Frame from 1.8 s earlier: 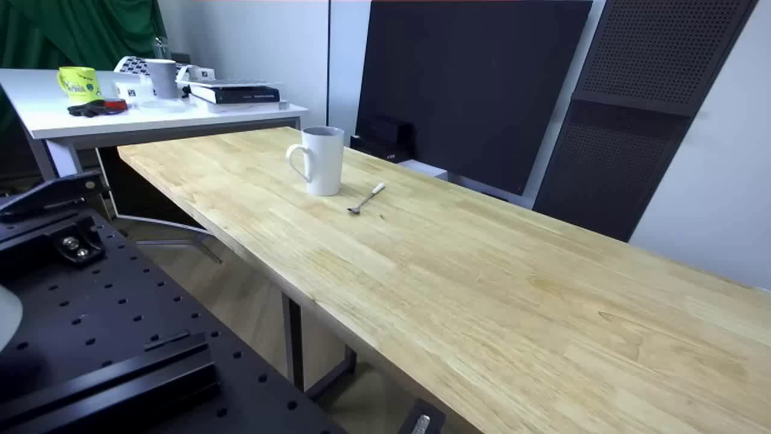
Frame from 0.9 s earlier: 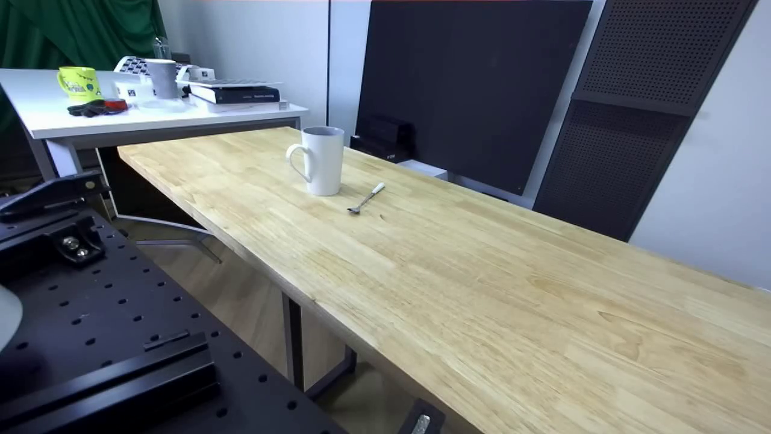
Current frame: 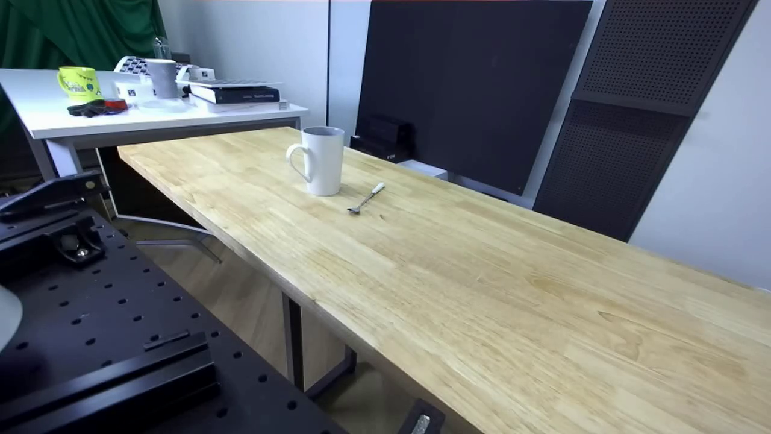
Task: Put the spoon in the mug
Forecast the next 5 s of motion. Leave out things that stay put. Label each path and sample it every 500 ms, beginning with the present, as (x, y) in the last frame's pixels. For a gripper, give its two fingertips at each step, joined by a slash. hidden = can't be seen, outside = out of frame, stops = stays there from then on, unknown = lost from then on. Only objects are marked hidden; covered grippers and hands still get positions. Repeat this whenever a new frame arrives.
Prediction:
gripper: outside (371, 42)/(319, 26) (403, 108)/(356, 93) (405, 144)/(365, 131) (417, 168)/(380, 157) (411, 174)/(378, 162) (390, 181)/(358, 168) (385, 193)/(353, 181) (390, 195)/(357, 184) (394, 187)/(361, 177) (389, 186)/(364, 178)

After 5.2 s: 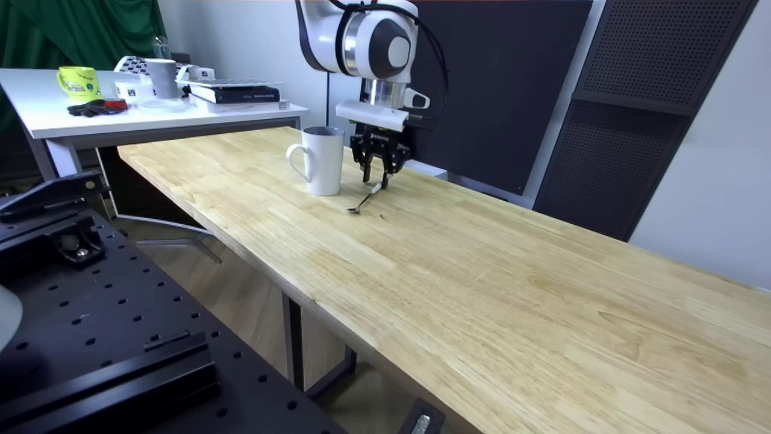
white-handled metal spoon: (365, 199) (359, 199) (376, 195) (395, 157) (391, 94) (371, 52) (352, 24) stops
gripper: (385, 186)/(367, 180) (380, 185)/(375, 184) (395, 185)/(389, 184) (416, 146)/(410, 145) (417, 82)/(412, 81) (398, 23)/(393, 21) (379, 3)/(374, 1) stops

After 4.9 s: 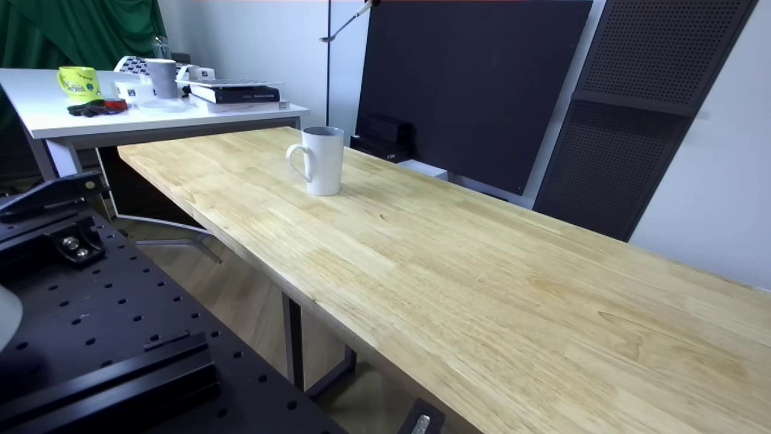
white-handled metal spoon: (346, 23) (348, 28) (351, 33) (352, 43) (351, 64) (351, 81) (349, 91) (343, 91) (337, 86) stops
gripper: (376, 3)/(370, 1) outside (380, 1)/outside (377, 13)/(371, 11) (374, 34)/(368, 33) (373, 51)/(367, 49) (370, 66)/(364, 64) (363, 62)/(357, 61) (357, 54)/(351, 52) stops

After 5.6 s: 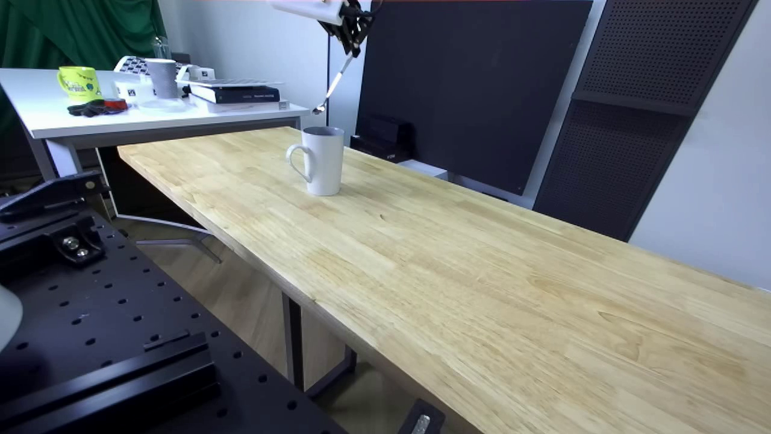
white-handled metal spoon: (334, 84) (343, 80) (344, 79) (340, 87) (337, 96) (334, 104) (335, 108) (336, 109) (334, 107) (332, 108) (329, 120)
gripper: (356, 53)/(351, 51) (365, 46)/(360, 45) (367, 46)/(361, 44) (363, 52)/(357, 51) (359, 62)/(354, 61) (356, 77)/(351, 75) (357, 81)/(351, 79) (359, 82)/(354, 81) (357, 79)/(352, 77) (354, 77)/(348, 76) (348, 90)/(343, 89)

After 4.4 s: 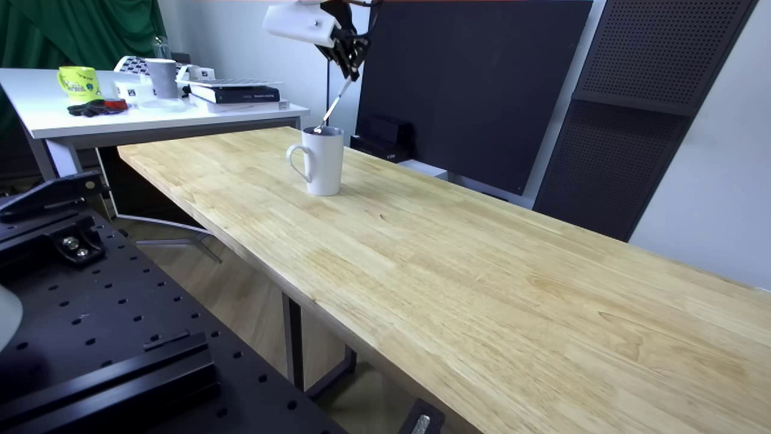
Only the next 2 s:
white-handled metal spoon: (333, 106) (330, 118) (330, 128) (329, 134) (327, 138)
gripper: (355, 77)/(350, 75) (349, 88)/(343, 87) (345, 97)/(339, 95) (360, 93)/(338, 86) (374, 83)/(342, 71)

